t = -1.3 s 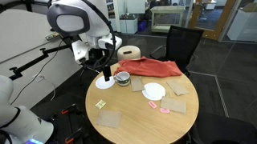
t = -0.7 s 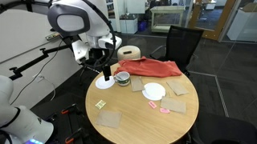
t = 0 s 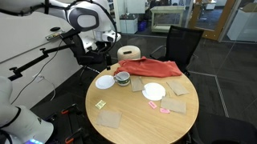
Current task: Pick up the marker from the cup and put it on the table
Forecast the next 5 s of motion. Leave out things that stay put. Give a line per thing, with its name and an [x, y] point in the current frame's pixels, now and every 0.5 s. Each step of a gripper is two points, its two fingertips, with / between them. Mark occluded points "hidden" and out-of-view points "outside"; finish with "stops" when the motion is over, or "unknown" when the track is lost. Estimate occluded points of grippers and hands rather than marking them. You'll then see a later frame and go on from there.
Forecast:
gripper: [109, 70]/[105, 62] [111, 67]/[109, 61] [115, 68]/[114, 61] [117, 70]/[116, 63] [117, 72]/[116, 66] [118, 76]/[118, 71] [122, 79]/[121, 74] [123, 79]/[122, 74] [121, 79]/[120, 75] [119, 78]/[119, 76] [120, 77]/[120, 76]

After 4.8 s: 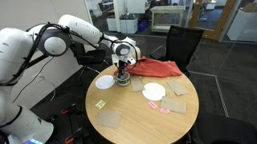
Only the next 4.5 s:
green-capped marker: [122, 79] [123, 76] [120, 69] [120, 69] [125, 79] [126, 85] [126, 91] [126, 96] stops
gripper: [119, 78]/[119, 77] [121, 74]/[120, 73] [117, 67]/[117, 66] [117, 69]/[116, 68] [122, 78]/[122, 77] [124, 86]/[124, 85] [123, 93]/[123, 92] [124, 94]/[124, 91] [125, 88]/[126, 81] [124, 84]/[124, 76]

